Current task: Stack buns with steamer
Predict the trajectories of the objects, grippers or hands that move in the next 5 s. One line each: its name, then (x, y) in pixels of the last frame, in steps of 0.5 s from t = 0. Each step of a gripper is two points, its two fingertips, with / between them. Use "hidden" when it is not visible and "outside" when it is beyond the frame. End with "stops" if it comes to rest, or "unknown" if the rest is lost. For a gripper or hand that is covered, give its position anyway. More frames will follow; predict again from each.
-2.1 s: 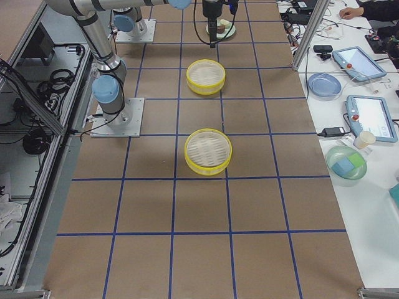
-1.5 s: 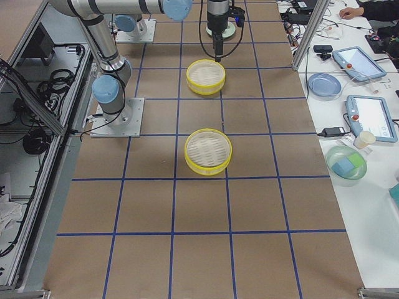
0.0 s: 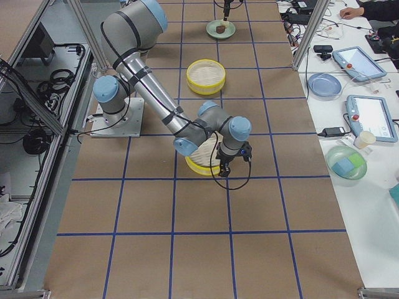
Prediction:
yellow steamer tray: (208, 151) (208, 151) (208, 150) (207, 137) (206, 114) (205, 91) (203, 85) (201, 88) (198, 91) (197, 91) (204, 80)
robot's left gripper: (227, 17)/(227, 24) (227, 20)/(227, 27) (226, 23)/(227, 29) (225, 28)/(225, 29) (227, 24)/(227, 24) (224, 24)/(224, 25) (217, 40)/(217, 41) (211, 59)/(212, 59) (207, 66)/(208, 67) (207, 60)/(211, 66) (218, 40)/(220, 47)
robot's right gripper: (218, 159)/(221, 175) (212, 165)/(214, 175) (211, 171)/(211, 172) (211, 160)/(211, 162) (213, 133)/(213, 135) (211, 105)/(211, 106) (209, 100)/(210, 102) (207, 103)/(208, 104) (202, 107)/(203, 109) (202, 109)/(202, 110) (209, 96)/(209, 97)

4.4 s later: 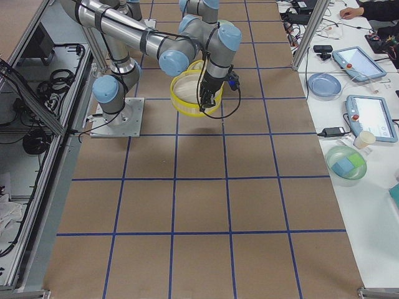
yellow steamer tray: (196, 93) (203, 82) (209, 71) (209, 69) (208, 69) stops
robot's left gripper: (206, 62)/(211, 67) (216, 45)/(218, 52) (223, 22)/(224, 29) (223, 19)/(224, 26) (226, 25)/(227, 31) (224, 29)/(225, 35) (224, 32)/(224, 34) (226, 28)/(226, 29) (226, 22)/(226, 22) (220, 27)/(220, 27) (212, 42)/(212, 43)
robot's right gripper: (201, 110)/(202, 111) (208, 99)/(208, 100) (213, 83)/(214, 84) (211, 77)/(211, 78) (210, 80)/(211, 81) (210, 81)/(210, 82) (210, 81)/(210, 82) (209, 81)/(210, 82) (209, 80)/(210, 82) (214, 66)/(217, 75) (220, 43)/(222, 54)

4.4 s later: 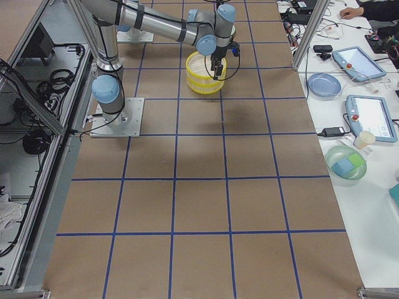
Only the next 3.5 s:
brown bun: hidden hidden (206, 51) (207, 55) (209, 59) (210, 63) stops
robot's left gripper: (221, 24)/(222, 25) (213, 39)/(213, 39) (209, 53)/(209, 54) (208, 52)/(211, 57) (215, 36)/(218, 43) (219, 6)/(220, 12) outside outside
robot's right gripper: (213, 71)/(215, 79) (219, 47)/(222, 58) (220, 34)/(222, 45) (216, 33)/(216, 45) stops

